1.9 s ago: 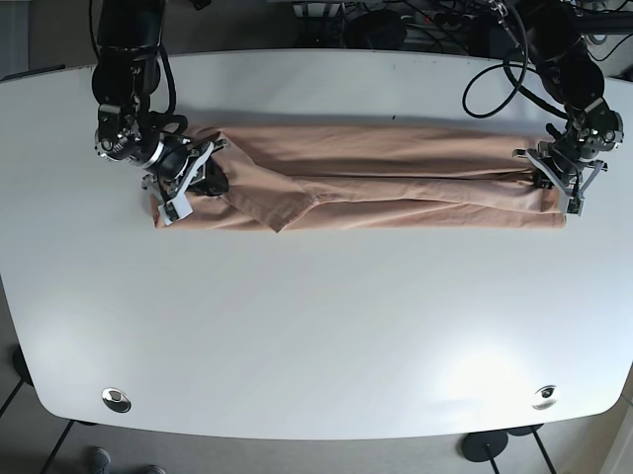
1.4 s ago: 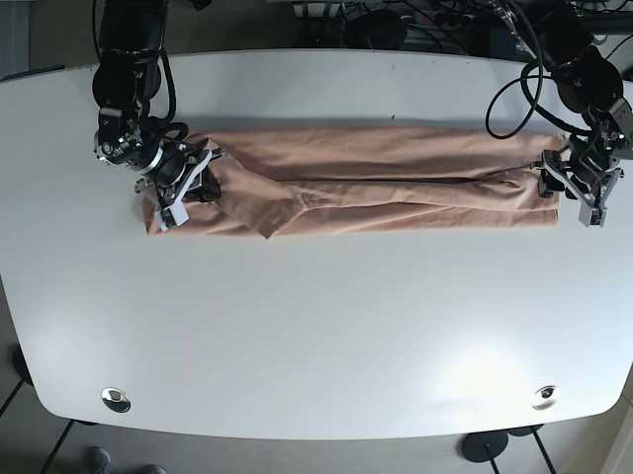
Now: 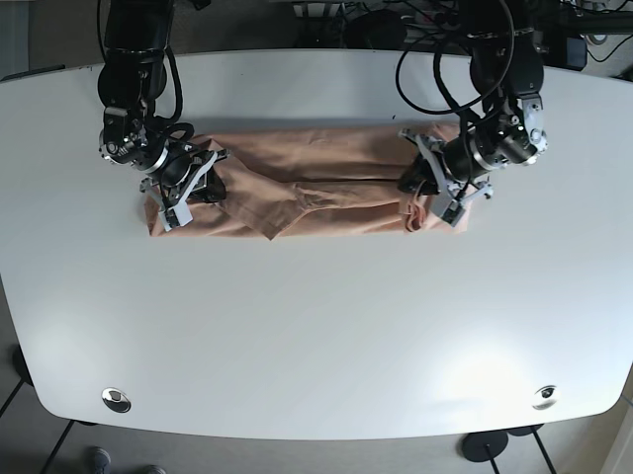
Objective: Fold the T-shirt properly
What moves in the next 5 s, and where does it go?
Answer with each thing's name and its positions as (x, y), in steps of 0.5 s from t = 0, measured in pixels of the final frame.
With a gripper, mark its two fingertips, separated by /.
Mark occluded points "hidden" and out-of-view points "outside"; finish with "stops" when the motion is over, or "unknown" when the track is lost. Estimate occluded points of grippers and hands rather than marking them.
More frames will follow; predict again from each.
peach T-shirt with yellow smiley: (315, 182) (303, 183) (300, 183) (299, 183) (298, 183) (299, 186) (322, 188) (351, 189) (363, 189) stops
robot's left gripper: (409, 195)/(406, 193) (352, 205)/(347, 201) (306, 213)/(290, 199) (400, 230)/(399, 230) (423, 189)/(423, 189) (426, 194)/(426, 194) (419, 193)/(419, 193) (410, 192)/(410, 192) (411, 196)/(411, 196) (575, 211)/(575, 211) (557, 192)/(557, 192)
robot's right gripper: (218, 196)/(214, 196) (218, 195)/(214, 196) (218, 195)/(215, 196) (178, 222)/(150, 219) (174, 196)/(147, 185) (195, 185)/(193, 184) (239, 212)/(236, 213) (366, 196)/(363, 198) (394, 177)/(359, 216) (387, 175)/(351, 216) (388, 164)/(352, 194)

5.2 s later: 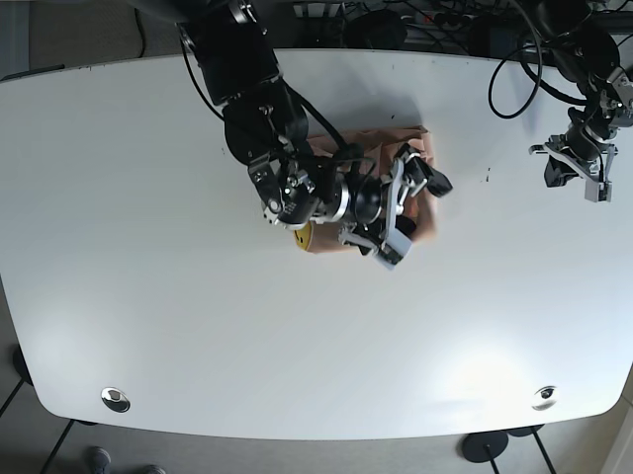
peach T-shirt with yellow smiley: (362, 190) (362, 190) (361, 191) (363, 192) (369, 192) (375, 192) (380, 195) (382, 201) (381, 210) (377, 221) (380, 220)
robot's left gripper: (556, 192)/(555, 192) (531, 198)/(531, 198) (528, 185)/(527, 185) (527, 182)/(526, 182) (534, 186)/(533, 185) (421, 211)/(421, 211) (420, 225)/(420, 225) (446, 179)/(446, 179) (463, 183)/(463, 182) (446, 280)/(446, 280) (428, 292)/(411, 285)
robot's right gripper: (444, 198)/(410, 231) (409, 159)/(375, 192) (406, 162)/(384, 181) (409, 171)/(407, 174) (454, 148)/(424, 173) (353, 223)/(344, 226) (333, 231)/(326, 233) (308, 244)/(301, 247) (289, 253)/(283, 255) (311, 178)/(304, 182) (330, 168)/(323, 173)

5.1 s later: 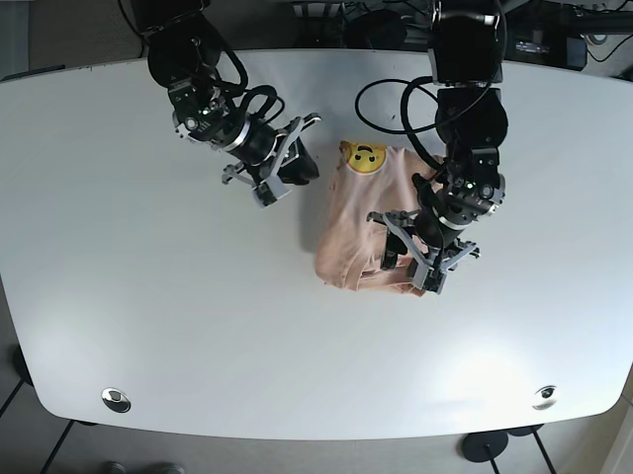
peach T-shirt with yellow smiley: (381, 219) (408, 240) (484, 224) (559, 209) (600, 196) (616, 185) (626, 176) stops
robot's left gripper: (414, 284)/(392, 277) (415, 237)/(395, 232) (623, 184)/(606, 180) (592, 212)/(575, 205) (548, 210)/(531, 203) (589, 222)/(572, 218) (454, 230)/(432, 221) (449, 67)/(438, 65) outside (414, 2)/(407, 2) (466, 5)/(456, 3)
robot's right gripper: (313, 178)/(306, 182) (286, 201)/(279, 204) (287, 207)/(279, 210) (292, 203)/(285, 206) (269, 210)/(261, 213) (281, 206)/(273, 208) (206, 216)/(198, 218) (197, 78)/(189, 80) outside (233, 11)/(227, 11) outside

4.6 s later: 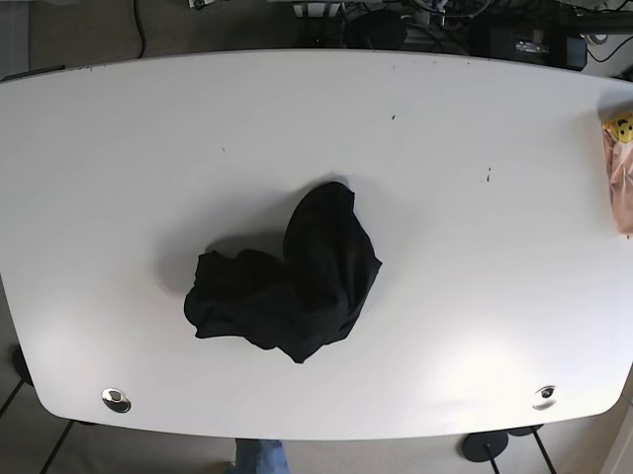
black T-shirt: (291, 282) (291, 282) (291, 282) (291, 282) (292, 283) (296, 280) (312, 321) (376, 365) (360, 363) (349, 360) (347, 359)
robot's left gripper: outside (486, 35)/(475, 33) (496, 169)/(475, 168) (517, 183)/(491, 183) (527, 182)/(502, 183) (534, 182)/(509, 183) (468, 180)/(443, 175) (416, 209)/(393, 199) (442, 275)/(408, 265) (452, 291)/(421, 278) (434, 312)/(407, 301)
robot's right gripper: outside outside (239, 152)/(222, 158) (348, 173)/(318, 203) (344, 192)/(315, 221) (339, 200)/(336, 203) (383, 408)/(379, 412) outside outside outside outside

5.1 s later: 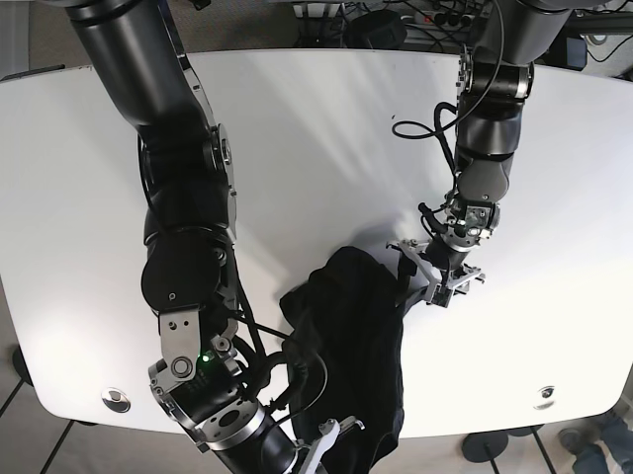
black T-shirt: (347, 359) (343, 370) (376, 430) (369, 362) (363, 295) (356, 262) (349, 251) (351, 256) stops
robot's left gripper: (432, 310)/(405, 300) (459, 341)/(458, 341) outside outside (545, 193)/(544, 193) (545, 119)/(538, 118) (536, 189)/(516, 184) (516, 236)/(497, 231) (493, 305)/(474, 304) (494, 301)/(469, 304) (482, 290)/(456, 291)
robot's right gripper: outside outside outside (248, 439)/(244, 440) (195, 275)/(191, 275) (194, 189)/(191, 189) (201, 185)/(197, 186) (205, 188)/(201, 189) (204, 202)/(200, 203) stops

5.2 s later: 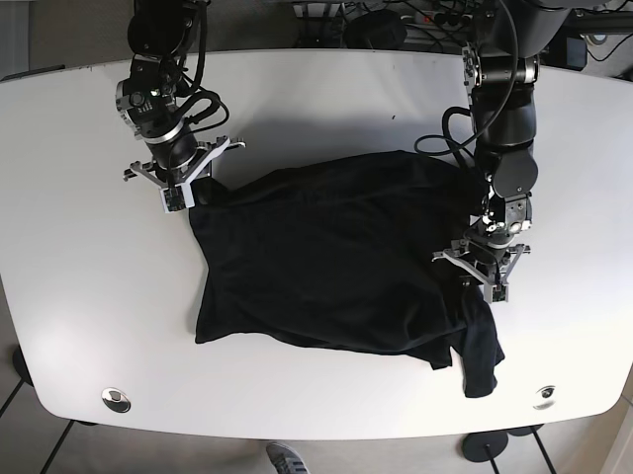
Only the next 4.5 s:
black T-shirt: (348, 259) (358, 233) (367, 208) (372, 192) (369, 192) (367, 191) (384, 195) (369, 238) (353, 324) (347, 280)
robot's left gripper: (479, 289)/(468, 289) (501, 249)/(499, 249) (504, 146)/(485, 149) (576, 215)/(551, 221) (535, 244)/(510, 248) (532, 234)/(527, 235) (570, 257)/(567, 257) (611, 299)/(609, 300) outside (572, 232)/(570, 232)
robot's right gripper: (203, 205)/(199, 205) (166, 233)/(162, 233) (182, 212)/(178, 212) (182, 210)/(179, 211) (188, 210)/(185, 211) (188, 210)/(185, 211) (186, 211)/(182, 212) (157, 283)/(153, 283) (82, 453)/(78, 453) (153, 222)/(150, 223)

